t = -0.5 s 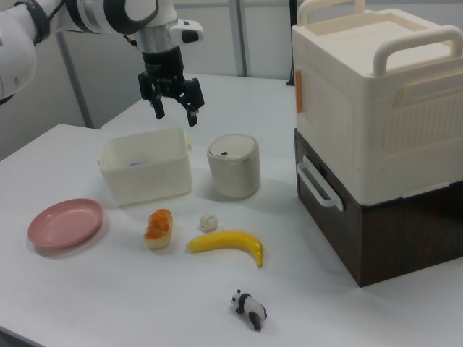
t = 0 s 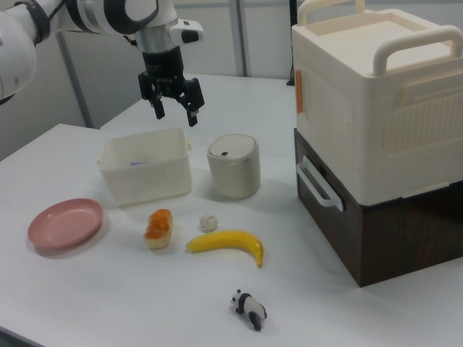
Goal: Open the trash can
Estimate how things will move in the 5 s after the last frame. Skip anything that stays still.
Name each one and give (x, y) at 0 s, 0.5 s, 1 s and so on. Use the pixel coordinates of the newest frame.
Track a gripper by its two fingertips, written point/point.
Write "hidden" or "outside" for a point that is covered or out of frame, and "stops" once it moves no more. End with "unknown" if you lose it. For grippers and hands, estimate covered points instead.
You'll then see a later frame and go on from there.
gripper: (194, 124)/(164, 118) (194, 125)/(164, 118) (195, 125)/(165, 118) (195, 125)/(166, 119) (196, 125)/(166, 119) (196, 125)/(166, 119) (196, 126)/(166, 119) (189, 129)/(159, 123) (182, 126)/(174, 125) (202, 113)/(202, 113) (207, 135)/(206, 135)

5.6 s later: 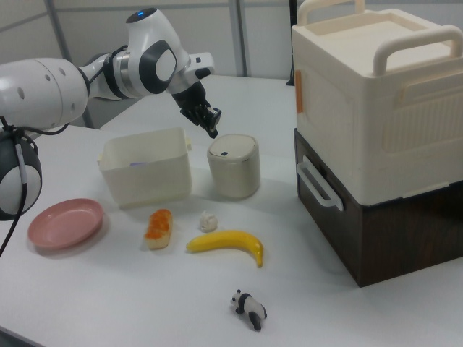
small cream trash can: (234, 166) (234, 166) (234, 166) (234, 166) (234, 166) (234, 164) (234, 154) stops
gripper: (216, 136)/(216, 136) (222, 142)/(222, 142) (229, 149)/(228, 149) (231, 150)/(231, 150) (228, 152)/(228, 152) (231, 146)/(231, 146) (217, 124)/(217, 124) (191, 125)/(191, 125) (177, 124)/(175, 124) (189, 126)/(165, 117) (193, 120)/(164, 111)

